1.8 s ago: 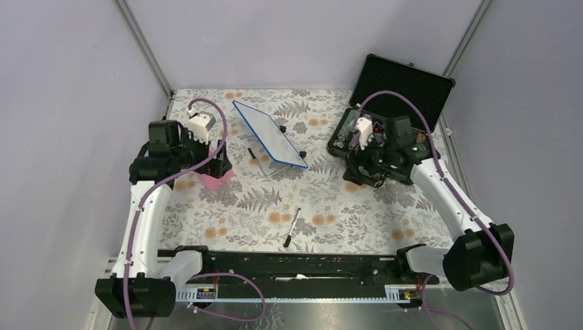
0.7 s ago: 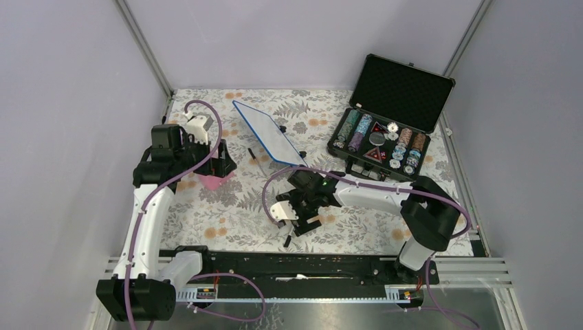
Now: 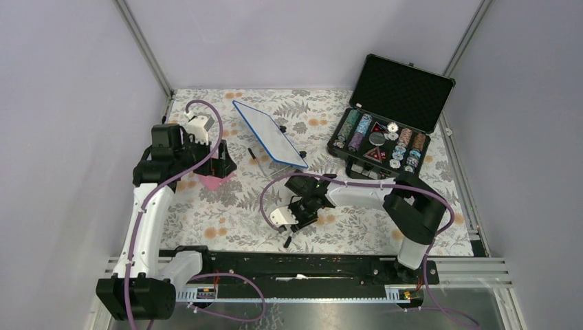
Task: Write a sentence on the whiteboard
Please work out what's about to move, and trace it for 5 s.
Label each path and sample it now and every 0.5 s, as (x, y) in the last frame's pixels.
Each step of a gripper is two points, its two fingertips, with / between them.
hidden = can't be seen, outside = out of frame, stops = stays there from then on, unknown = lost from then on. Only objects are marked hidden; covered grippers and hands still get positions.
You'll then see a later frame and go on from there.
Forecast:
blue-framed whiteboard: (270, 135) (270, 135) (270, 135) (270, 135) (270, 135) (270, 135) (271, 138) (265, 148) (262, 155) (266, 155) (270, 154)
white marker pen: (294, 227) (304, 217) (323, 195) (352, 166) (365, 157) (369, 152) (370, 151) (368, 151) (365, 152) stops
black marker cap: (287, 242) (291, 223) (308, 192) (340, 154) (358, 142) (364, 137) (365, 137) (363, 137) (359, 139) stops
robot's left gripper: (213, 160)/(236, 165) (210, 139)/(233, 148) (248, 95)/(269, 109) (288, 104)/(305, 119) (306, 136)/(318, 150) (303, 146)/(314, 158) (302, 158)/(307, 164) (296, 177)/(297, 180) (281, 194)/(281, 197) (282, 195)/(281, 198) (273, 200)/(271, 202)
robot's right gripper: (301, 226)/(296, 218) (309, 226)/(309, 226) (330, 196)/(330, 196) (358, 171)/(358, 171) (366, 160)/(366, 160) (373, 159)/(373, 159) (373, 159)/(373, 159) (371, 159)/(371, 159) (368, 160)/(368, 160) stops

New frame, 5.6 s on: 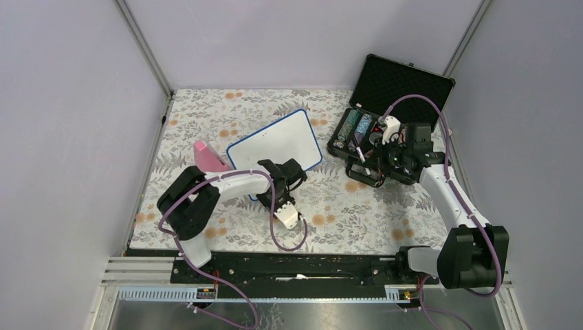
white marker pen: (363, 157) (356, 159) (332, 183) (319, 203) (317, 206) (318, 175) (317, 157) (316, 149) (319, 160) (320, 163) (319, 166)
black marker cap: (354, 143) (347, 144) (318, 171) (301, 194) (300, 198) (299, 177) (298, 162) (297, 156) (301, 165) (302, 168) (301, 170)
robot's left gripper: (273, 196)/(266, 201) (296, 182)/(281, 204) (284, 139)/(286, 171) (301, 177)/(294, 205) (299, 200)/(297, 208) (293, 186)/(293, 189) (300, 164)/(300, 166) (303, 163)/(303, 165) (306, 173)/(306, 175) stops
robot's right gripper: (365, 164)/(365, 164) (359, 164)/(359, 164) (333, 185)/(333, 185) (323, 207)/(323, 207) (322, 209)/(322, 209) (326, 176)/(329, 170) (318, 153)/(320, 151) (317, 148)/(317, 147) (314, 156)/(314, 155) (314, 162)/(315, 161) (311, 167)/(312, 165)

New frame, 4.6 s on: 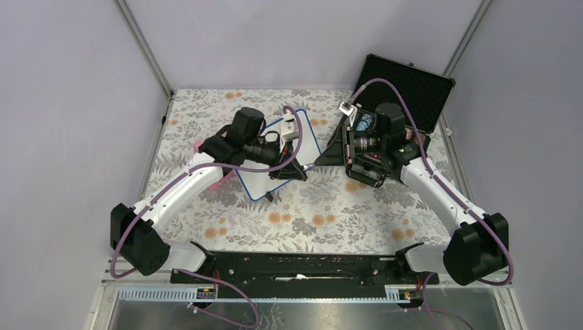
white marker pen: (320, 163) (319, 166) (317, 166) (318, 166) (320, 163) (325, 157) (334, 149) (343, 146) (344, 152) stops
black marker cap: (302, 169) (301, 170) (299, 170) (299, 170) (293, 174) (279, 183) (271, 200) (273, 216) stops
robot's left gripper: (304, 174)/(305, 177) (305, 176)/(305, 178) (302, 172)/(303, 182) (294, 163)/(296, 176) (301, 173)/(301, 175) (301, 172)/(301, 174) (272, 199)/(272, 201) (274, 219)/(274, 221) (271, 221)/(272, 223) (272, 213)/(273, 223) (271, 207)/(274, 227)
robot's right gripper: (314, 163)/(315, 162) (311, 167)/(312, 166) (310, 168)/(310, 167) (311, 165)/(311, 165) (311, 166)/(312, 166) (314, 166)/(314, 166) (333, 149)/(334, 149) (343, 144)/(343, 144) (343, 151)/(344, 151) stops

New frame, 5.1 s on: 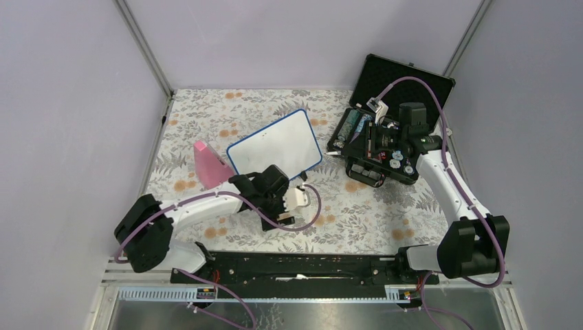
white marker pen: (344, 153) (329, 153) (314, 153) (303, 155) (301, 159) (308, 161) (313, 162) stops
robot's left gripper: (273, 201)/(277, 226) (274, 169)/(285, 193) (223, 128)/(248, 138) (210, 145)/(230, 147) (219, 131)/(233, 136) (246, 129)/(256, 134) (262, 129)/(267, 131) (267, 133)/(268, 133) (270, 135)/(270, 136) (273, 139)/(273, 139) (277, 142)/(277, 142)
robot's right gripper: (342, 152)/(342, 152) (340, 150)/(341, 150) (320, 146)/(320, 145) (301, 156)/(301, 155) (300, 158)/(300, 157) (312, 159)/(312, 158) (315, 163)/(315, 162) stops

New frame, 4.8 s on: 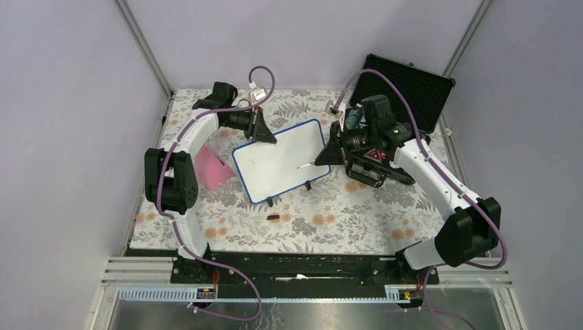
white marker pen: (314, 164) (314, 164) (314, 164) (309, 164) (291, 162) (273, 161) (263, 159) (261, 159) (262, 162) (260, 159) (258, 157)
robot's left gripper: (277, 141)/(277, 141) (278, 145)/(279, 145) (276, 146)/(277, 147) (271, 150)/(274, 152) (249, 143)/(254, 146) (246, 145)/(250, 147) (244, 146)/(245, 146) stops
robot's right gripper: (315, 162)/(315, 161) (315, 162)/(316, 161) (315, 163)/(316, 162) (315, 163)/(315, 162) (296, 163)/(297, 162) (271, 163)/(271, 162) (258, 160)/(258, 159) (259, 159)/(259, 158) (261, 164)/(261, 163) (253, 152)/(254, 151) (255, 156)/(256, 155)

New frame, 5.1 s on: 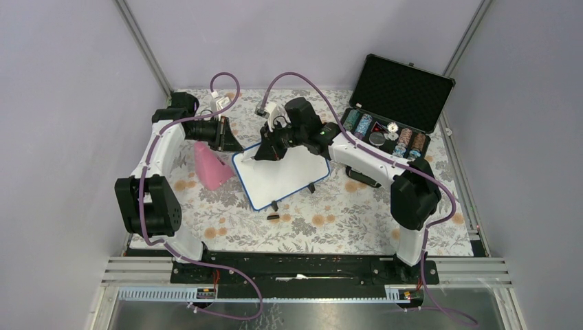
white marker pen: (258, 157) (258, 158) (259, 157) (260, 159) (264, 162) (266, 155) (268, 162) (268, 168) (265, 167) (272, 161) (275, 156)
robot's right gripper: (255, 157)/(256, 156) (256, 159)/(256, 158) (257, 158)/(258, 157) (260, 160)/(260, 159) (262, 163)/(262, 162) (263, 154)/(264, 153) (266, 160)/(266, 159) (266, 170)/(266, 169) (261, 168)/(262, 167) (271, 160)/(272, 159) (273, 157)/(273, 156)

